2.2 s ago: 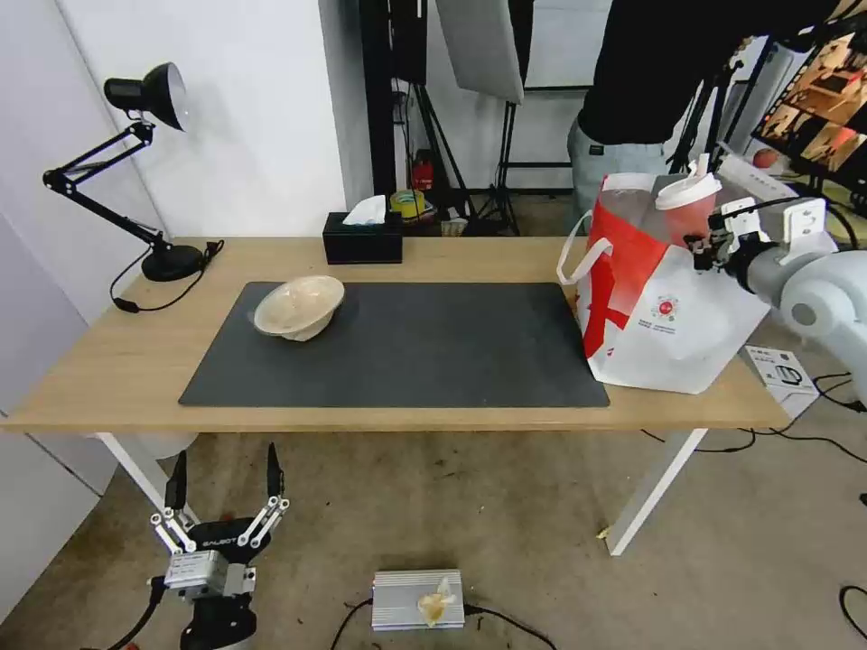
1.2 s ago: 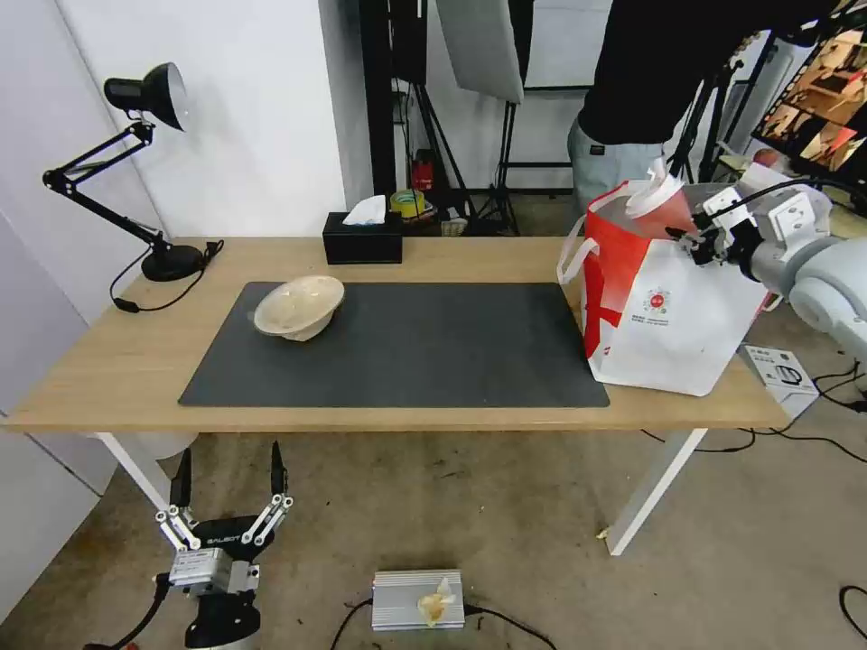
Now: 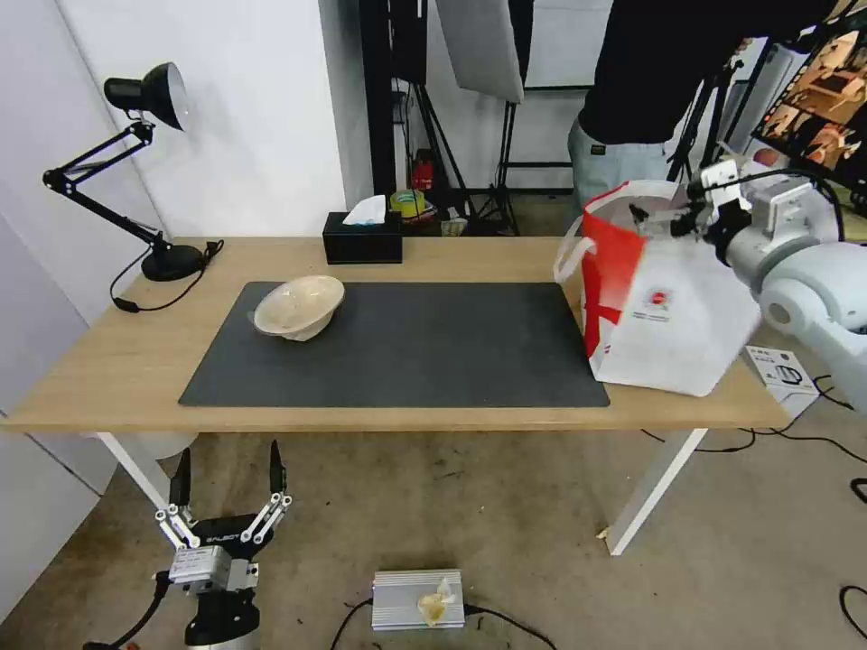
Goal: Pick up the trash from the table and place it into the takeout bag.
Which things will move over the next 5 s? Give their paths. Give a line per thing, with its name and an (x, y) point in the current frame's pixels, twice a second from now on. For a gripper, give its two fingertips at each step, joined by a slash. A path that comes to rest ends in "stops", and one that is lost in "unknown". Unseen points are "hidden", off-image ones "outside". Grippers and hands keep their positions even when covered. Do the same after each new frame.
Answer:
robot's left gripper: (186, 455)/(276, 446) (186, 455)/(276, 446) (176, 452)/(267, 441) (163, 453)/(257, 439) (155, 449)/(250, 435) (160, 441)/(254, 432) (160, 441)/(254, 432) (155, 442)/(250, 432) (150, 441)/(246, 430) (133, 424)/(227, 408) (124, 379)/(199, 349)
robot's right gripper: (700, 172)/(633, 200) (712, 115)/(640, 127) (700, 88)/(623, 95) (636, 183)/(565, 188) (628, 308)/(553, 318) (629, 395)/(551, 407) (626, 414)/(548, 425) (622, 427)/(543, 438) stops

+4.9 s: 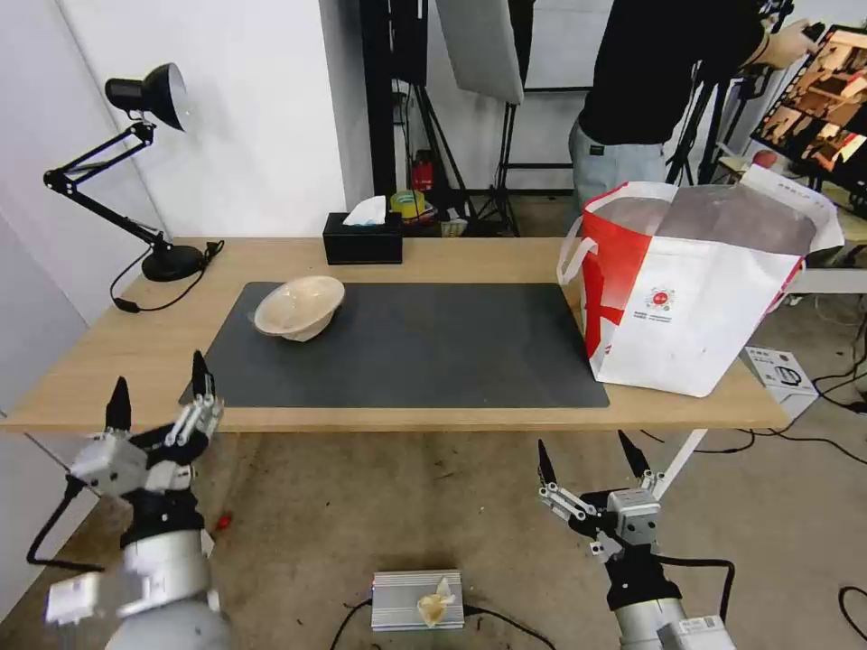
robot's left gripper: (120, 391)/(202, 365) (149, 365)/(206, 326) (200, 348)/(237, 299) (225, 352)/(257, 302) (243, 366)/(273, 318) (260, 354)/(291, 308) (269, 346)/(299, 301) (272, 347)/(303, 303) (273, 347)/(304, 304) (281, 342)/(310, 300) (283, 343)/(312, 302)

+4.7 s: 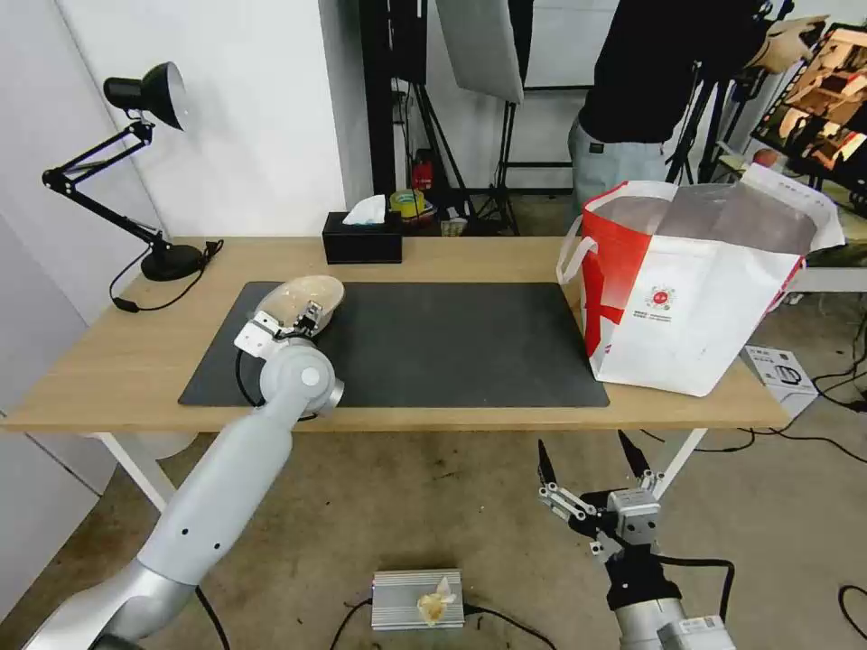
beige paper bowl: (299, 307) (299, 307) (299, 307) (305, 299) (313, 297) (357, 237) (428, 178) (510, 145) (573, 132) (619, 134) (629, 166)
robot's left gripper: (282, 344)/(310, 303) (283, 338)/(311, 297) (286, 331)/(310, 294) (286, 315)/(295, 300) (288, 307)/(288, 307) (303, 264)/(303, 264) (390, 189)/(390, 189) (477, 146)/(477, 146) (532, 130)/(532, 130) (579, 134)/(579, 134) (598, 154)/(598, 154)

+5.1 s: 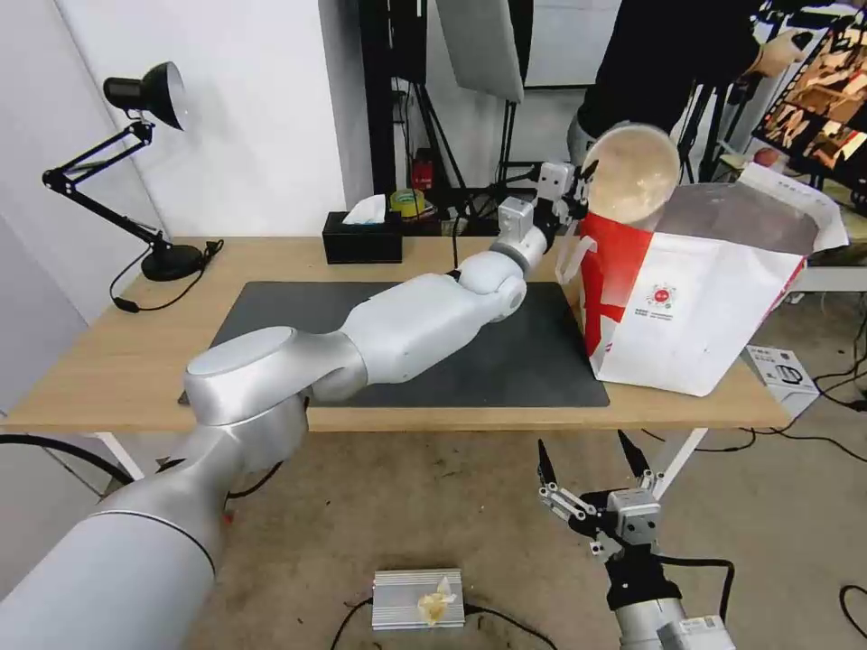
beige paper bowl: (630, 173) (622, 198) (632, 218) (641, 234) hidden hidden hidden hidden hidden hidden hidden
robot's left gripper: (598, 160)/(599, 160) (592, 179)/(592, 179) (611, 176)/(613, 177) (619, 153)/(649, 171) (602, 118)/(661, 154) (482, 82)/(553, 111) (375, 144)/(447, 166) (230, 251)/(310, 263) (205, 363)/(288, 368) (211, 411)/(295, 410) (217, 424)/(302, 424)

